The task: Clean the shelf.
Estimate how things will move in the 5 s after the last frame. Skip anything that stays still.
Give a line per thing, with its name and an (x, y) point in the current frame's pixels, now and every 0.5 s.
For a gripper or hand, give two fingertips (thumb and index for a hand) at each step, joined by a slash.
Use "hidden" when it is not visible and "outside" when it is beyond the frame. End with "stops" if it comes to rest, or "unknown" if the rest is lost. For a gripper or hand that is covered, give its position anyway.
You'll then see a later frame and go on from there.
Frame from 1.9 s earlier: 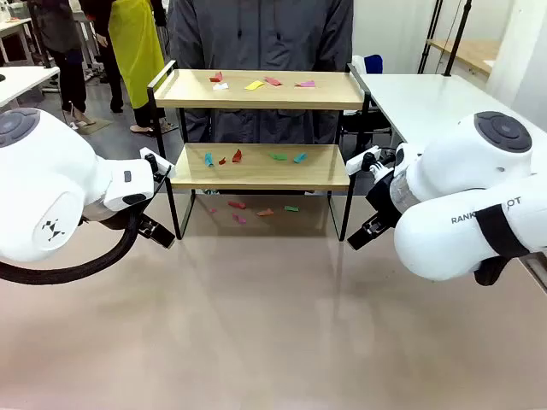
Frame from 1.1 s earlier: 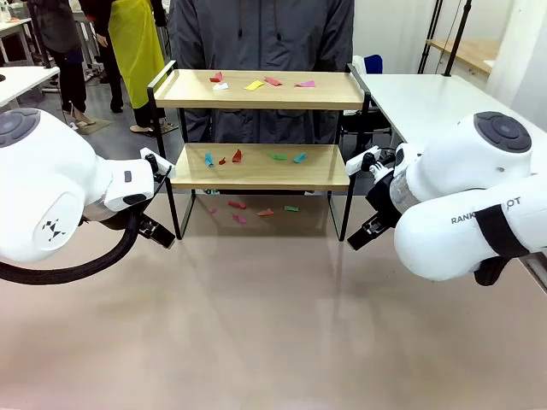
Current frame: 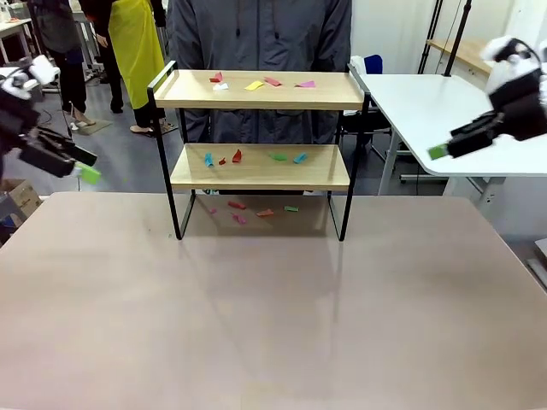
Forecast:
turquoise microfiber duster: hidden hidden hidden hidden hidden hidden hidden hidden (168, 131) (135, 107) (138, 110)
hand on the left: outside outside outside outside outside outside outside outside (164, 126)/(156, 139) (123, 108)/(115, 122) (127, 112)/(119, 126)
robot's left gripper: (94, 179)/(94, 161) (80, 186)/(87, 166) (77, 184)/(84, 165) (78, 175)/(89, 157) (72, 174)/(82, 153) (70, 173)/(81, 152) (61, 169)/(75, 148) stops
robot's right gripper: (454, 139)/(433, 155) (477, 159)/(462, 174) (480, 153)/(464, 168) (500, 141)/(491, 157) (495, 156)/(489, 172) (498, 144)/(493, 160) (505, 132)/(499, 149) stops

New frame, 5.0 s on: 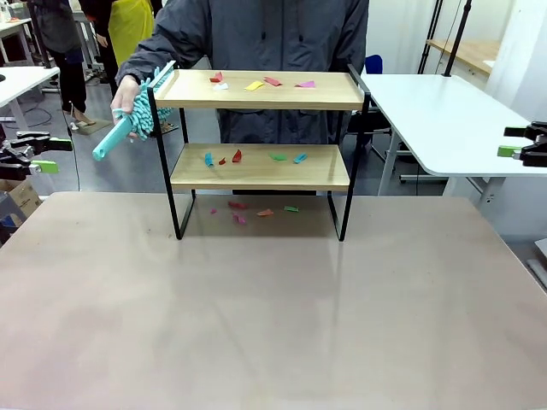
turquoise microfiber duster: (138, 110) (135, 109) (133, 105) stops
hand on the left: (127, 112)/(119, 126) (125, 110)/(117, 125) (121, 106)/(113, 121) (117, 104)/(108, 119) (116, 104)/(107, 119) (114, 102)/(105, 118) (114, 103)/(106, 119) (113, 104)/(106, 120) (114, 105)/(106, 121) (117, 106)/(108, 121) (118, 106)/(109, 121)
robot's left gripper: (59, 168)/(73, 146) (59, 168)/(73, 146) (59, 135)/(62, 118) (65, 78)/(43, 66) (98, 103)/(62, 94) (98, 101)/(63, 91) (108, 118)/(70, 110) (119, 133)/(79, 126) (112, 142)/(93, 138) (110, 143)/(98, 141) (104, 142)/(99, 141)

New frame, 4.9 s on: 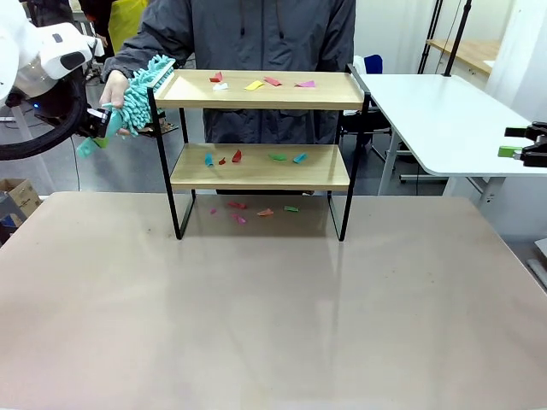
turquoise microfiber duster: (129, 104) (129, 107) (129, 109) (123, 113) (99, 131) (41, 188) (40, 246) (43, 257) stops
hand on the left: (118, 106)/(109, 121) outside outside outside outside outside outside outside outside (260, 130)/(255, 139) (260, 138)/(255, 146)
robot's left gripper: (105, 142)/(99, 141) (105, 143)/(100, 142) (106, 144)/(100, 143) (106, 144)/(100, 143) (45, 150)/(40, 148) outside outside outside stops

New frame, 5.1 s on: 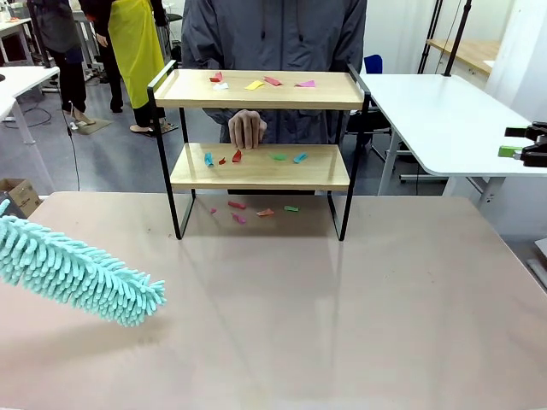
turquoise microfiber duster: (43, 257) (43, 257) (48, 261) (148, 210) (237, 181) (237, 182) (270, 171) (291, 165) (312, 159) (317, 162) (318, 166)
hand on the left: (261, 140)/(256, 148) (262, 140)/(256, 148) (262, 140)/(256, 148) (258, 130)/(256, 137) (225, 144)/(218, 151) outside outside outside outside outside outside
robot's left gripper: outside outside outside (9, 200)/(13, 194) (155, 190)/(153, 186) (158, 191)/(155, 187) (224, 198)/(218, 195) (274, 185)/(267, 185) (310, 186)/(304, 187) (318, 200)/(311, 202) (322, 207)/(315, 208)

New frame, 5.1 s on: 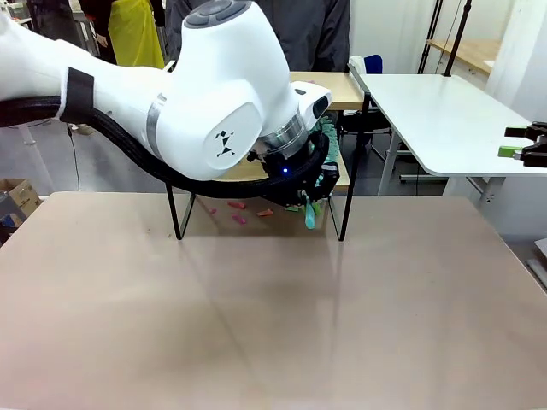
turquoise microfiber duster: (318, 167) (253, 167) (178, 168) (174, 167) (190, 155) (222, 184) (174, 236) (91, 293) stops
robot's left gripper: (318, 208)/(311, 209) (255, 212)/(249, 212) (167, 221)/(160, 221) (160, 217)/(153, 217) (175, 191)/(168, 190) (164, 216)/(159, 214) (85, 247)/(84, 243) outside stops

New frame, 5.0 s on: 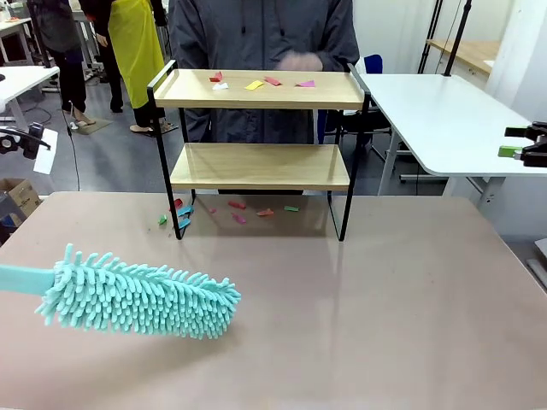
turquoise microfiber duster: (93, 291) (93, 291) (93, 291) (93, 291) (128, 237) (192, 119) (278, 46) (334, 5) (346, 13) (349, 38) (346, 64)
hand on the right: (280, 61)/(277, 71) (249, 57)/(238, 61) (249, 66)/(239, 73) (248, 66)/(239, 73) (248, 65)/(238, 72) (269, 45)/(278, 63) outside outside outside outside outside
robot's left gripper: outside outside outside outside outside (96, 114)/(93, 114) outside (342, 15)/(330, 16) (348, 30)/(337, 30) (357, 63)/(348, 64) (361, 94)/(353, 96)

